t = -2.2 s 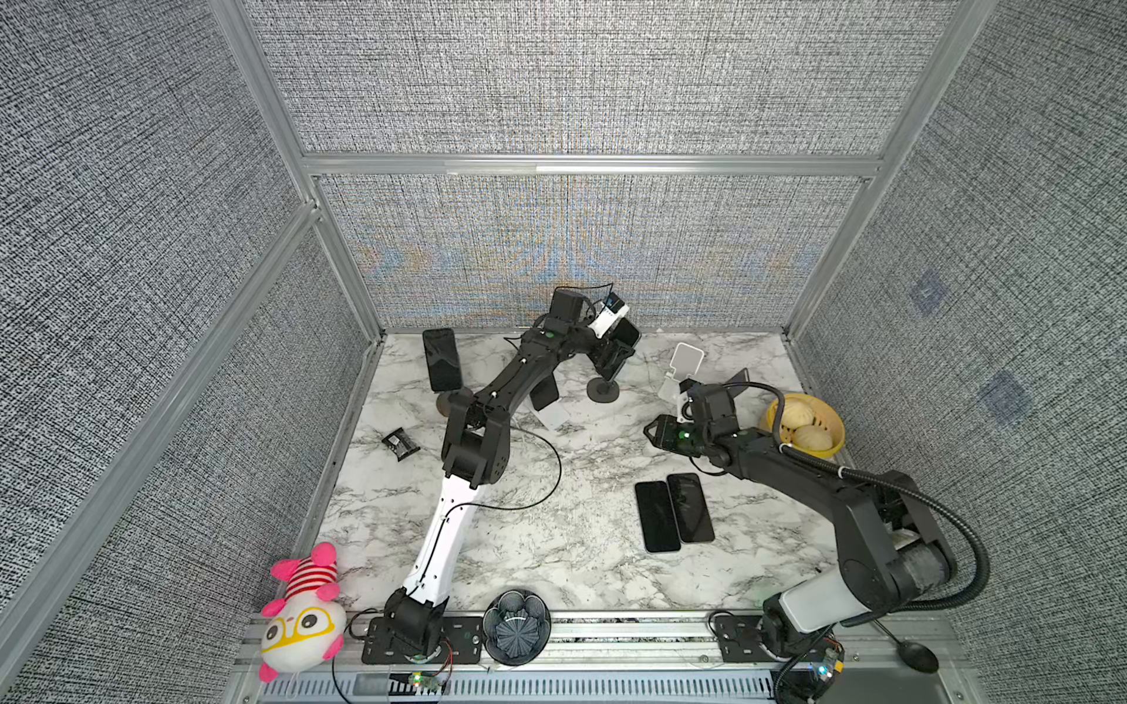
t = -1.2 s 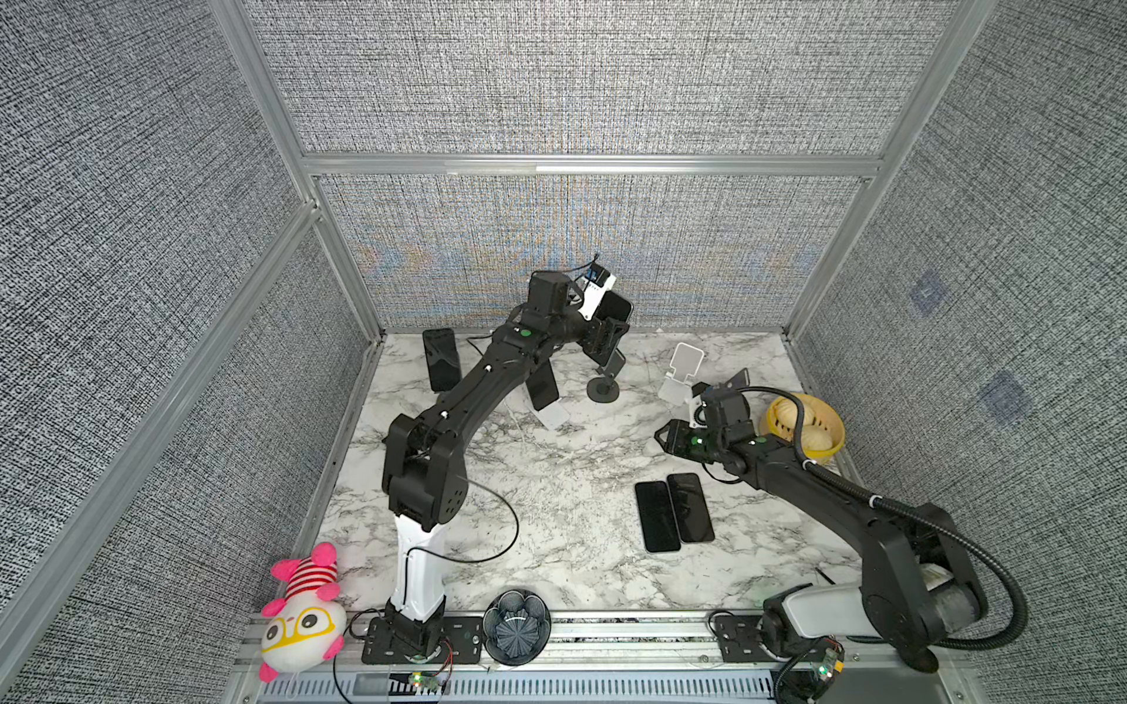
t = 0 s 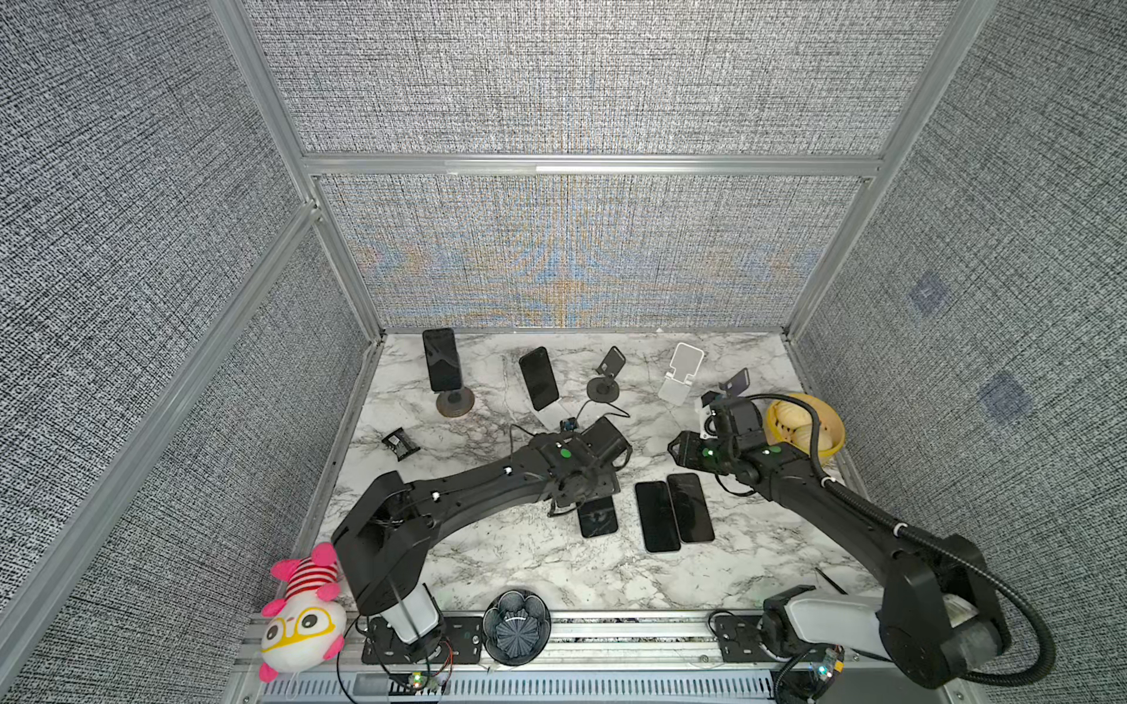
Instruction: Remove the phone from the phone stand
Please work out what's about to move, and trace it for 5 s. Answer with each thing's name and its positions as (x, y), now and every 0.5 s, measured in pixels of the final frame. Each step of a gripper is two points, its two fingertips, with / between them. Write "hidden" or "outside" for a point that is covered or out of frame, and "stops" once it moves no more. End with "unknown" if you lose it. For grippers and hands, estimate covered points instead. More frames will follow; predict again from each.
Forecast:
black smartphone: (595, 500) (608, 519) (611, 520) (613, 523) (615, 523) (617, 523) stops
robot's left gripper: (576, 491)/(610, 482) (587, 510)/(621, 502) (595, 507)/(628, 503) (596, 512)/(629, 508) (598, 513)/(630, 509) (598, 514)/(631, 509) (599, 514)/(638, 508) (591, 509)/(618, 506) (590, 526)/(602, 525) (589, 523)/(607, 521) (560, 489)/(606, 486)

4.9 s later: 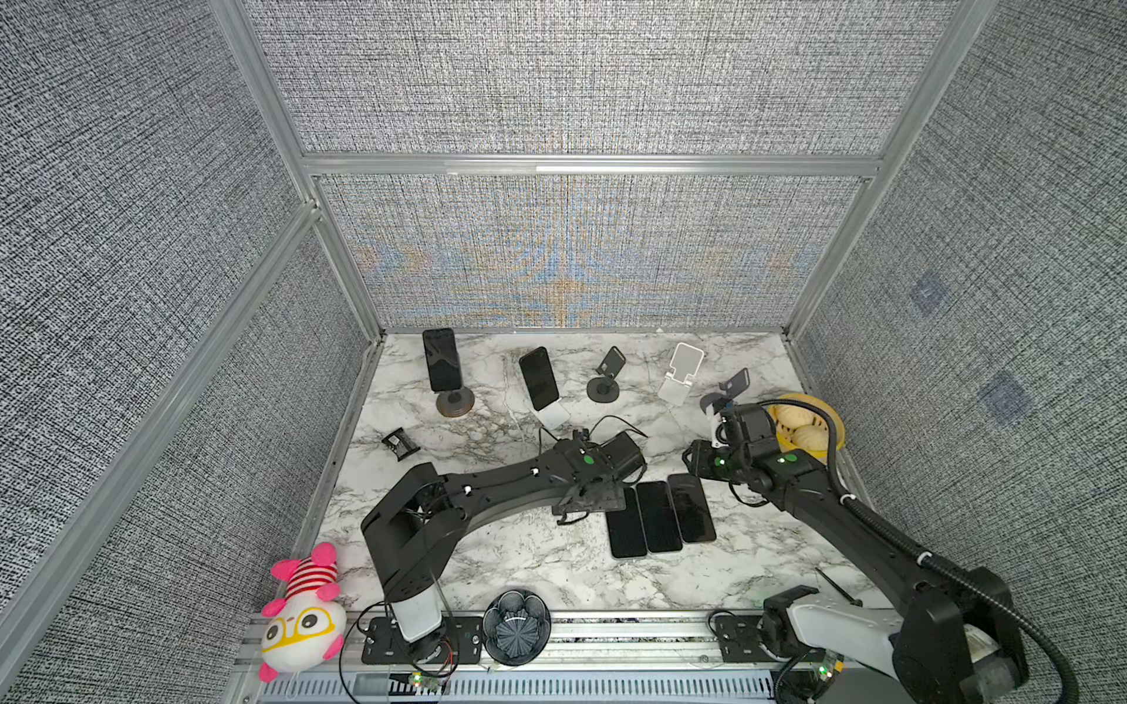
black smartphone: (539, 378) (539, 378) (539, 378) (539, 378) (539, 378) (539, 378) (539, 378) (539, 378) (539, 376) (559, 380) (595, 424)
robot's left gripper: (567, 500)/(609, 496) (500, 447)/(550, 444) (441, 435)/(492, 429) (443, 448)/(488, 436) (442, 454)/(487, 439) (443, 453)/(487, 438) (442, 454)/(487, 439) (442, 453)/(486, 438) (441, 450)/(486, 435) (432, 435)/(480, 420) (416, 420)/(467, 414)
robot's right gripper: (682, 457)/(701, 460) (663, 437)/(681, 437) (589, 412)/(622, 400) (540, 392)/(572, 373) (522, 386)/(555, 366) (519, 379)/(552, 361) (517, 377)/(547, 361) (521, 376)/(545, 363) (522, 371)/(545, 360) (534, 364)/(560, 356) (576, 413)/(606, 408)

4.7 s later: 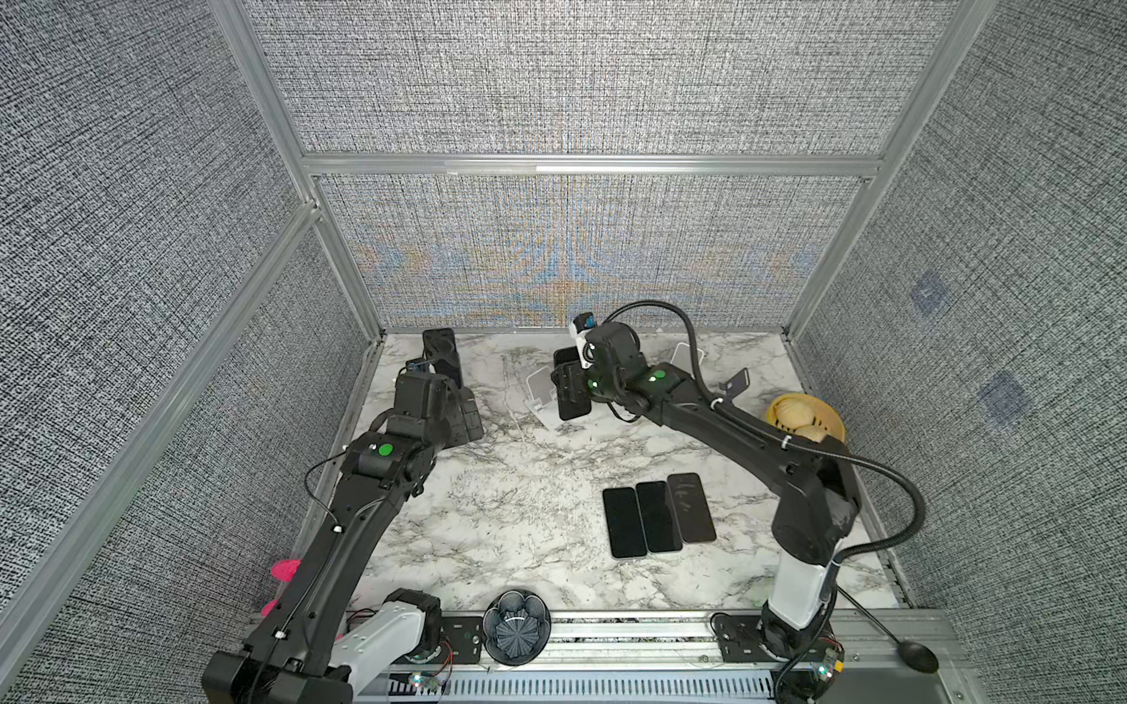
black smartphone: (570, 384) (602, 454) (595, 509) (586, 525) stops
robot's right gripper: (554, 376)/(582, 368) (587, 453)/(619, 449) (576, 501)/(608, 499) (568, 515)/(600, 514) (565, 517)/(596, 516) (567, 520)/(598, 518) (568, 520)/(601, 518) (566, 521)/(602, 518) (568, 508)/(605, 503) (549, 527)/(560, 524) (557, 537)/(564, 535)

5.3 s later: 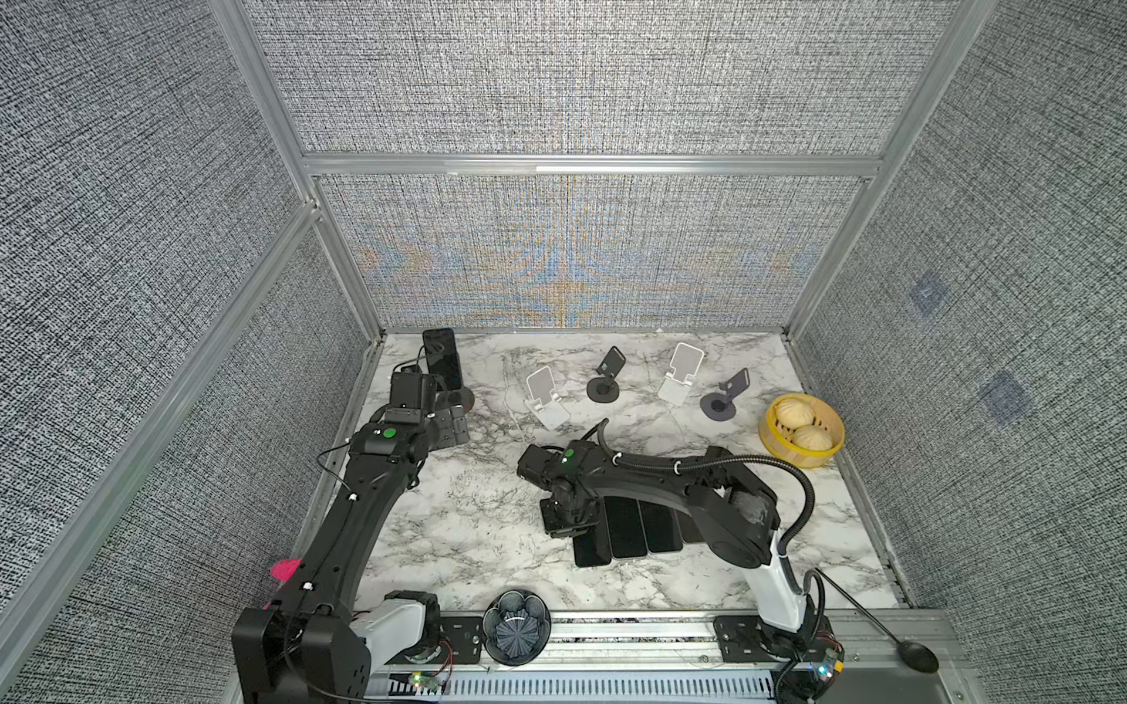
robot's left gripper: (407, 433)/(456, 423) (405, 431)/(455, 421) (413, 417)/(461, 404) (425, 356)/(470, 350) (421, 349)/(464, 345) (421, 345)/(462, 342) (423, 350)/(463, 347) (426, 349)/(461, 346) (427, 346)/(458, 343) (425, 346)/(455, 344) (418, 342)/(450, 339)
robot's right gripper: (563, 535)/(570, 533) (545, 504)/(574, 498) (558, 476)/(594, 466) (592, 475)/(631, 465) stops

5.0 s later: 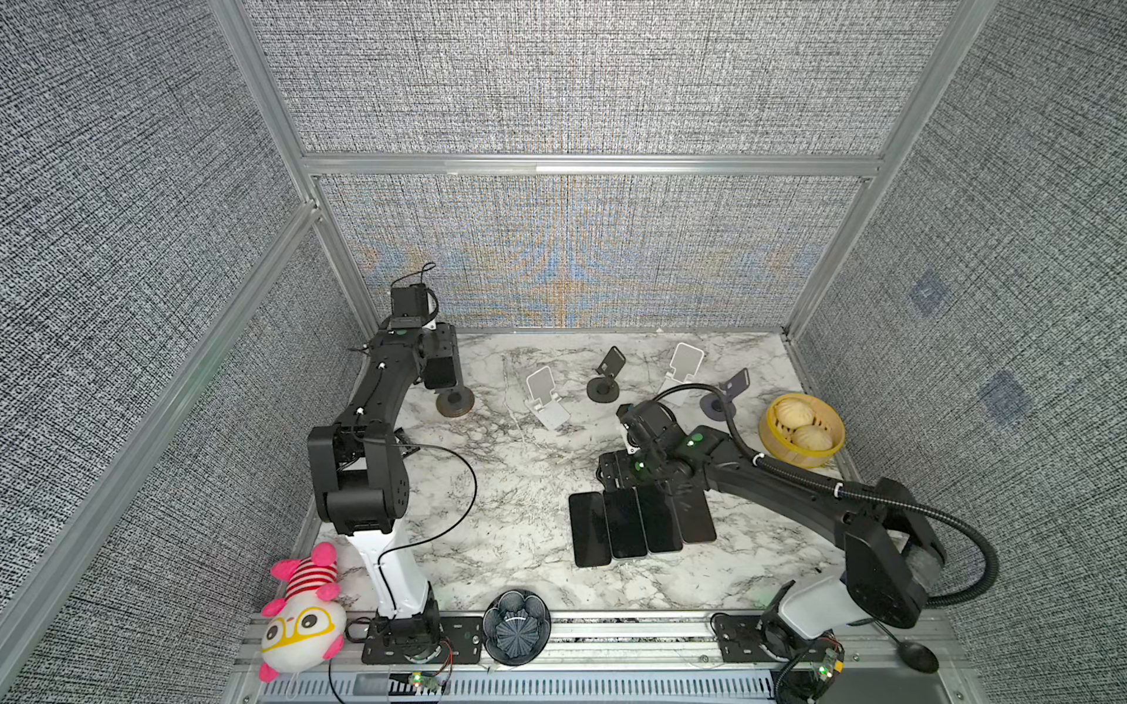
black smartphone: (439, 356) (454, 380) (494, 440) (521, 485) (549, 530) stops
robot's left gripper: (418, 342)/(450, 338) (436, 367)/(468, 359) (484, 437)/(517, 429) (528, 487)/(561, 480) (530, 517)/(564, 511) (531, 518)/(564, 512) (531, 520)/(567, 514) (532, 518)/(570, 513) (510, 520)/(536, 518) (456, 471)/(500, 463) (390, 450)/(437, 442)
robot's right gripper: (598, 476)/(636, 469) (611, 474)/(650, 468) (626, 472)/(666, 468) (638, 480)/(678, 476) (641, 482)/(682, 478) (642, 483)/(683, 479) (642, 484)/(683, 480) (642, 483)/(683, 479) (647, 478)/(688, 474) (698, 455)/(747, 451) (717, 439)/(764, 439)

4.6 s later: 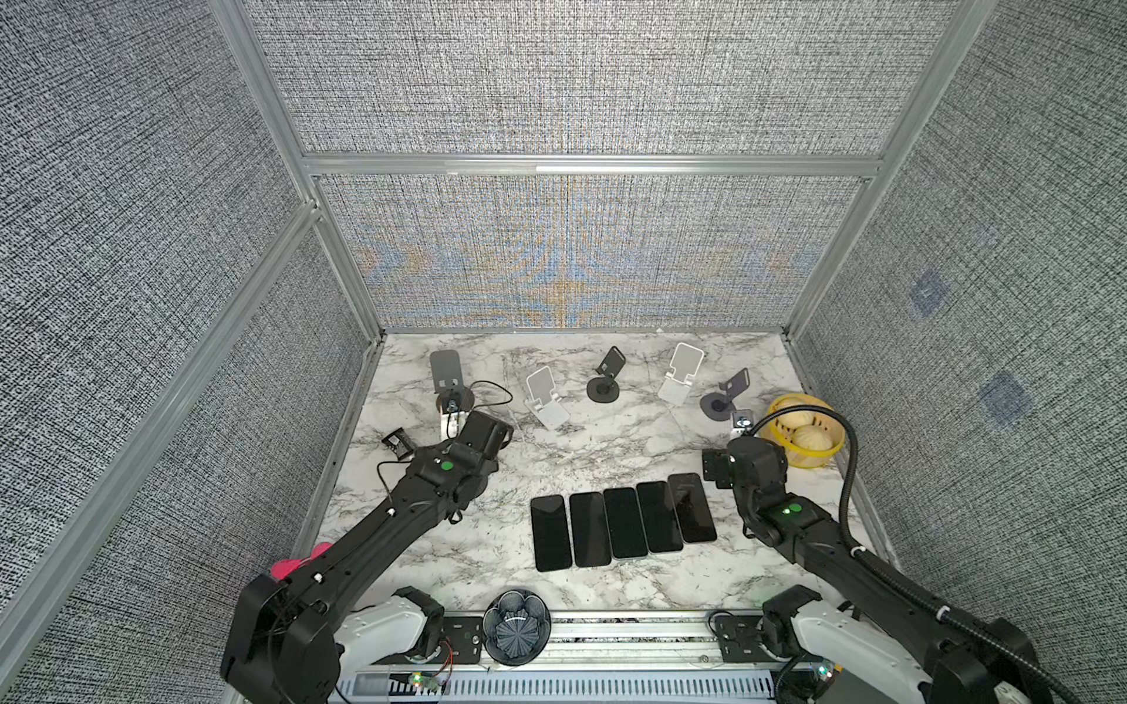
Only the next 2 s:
robot's left gripper: (428, 456)/(476, 447) (389, 456)/(435, 447) (391, 428)/(436, 421) (407, 423)/(451, 419) (404, 431)/(448, 424)
robot's right gripper: (712, 447)/(762, 446) (713, 437)/(760, 437) (712, 430)/(756, 430) stops

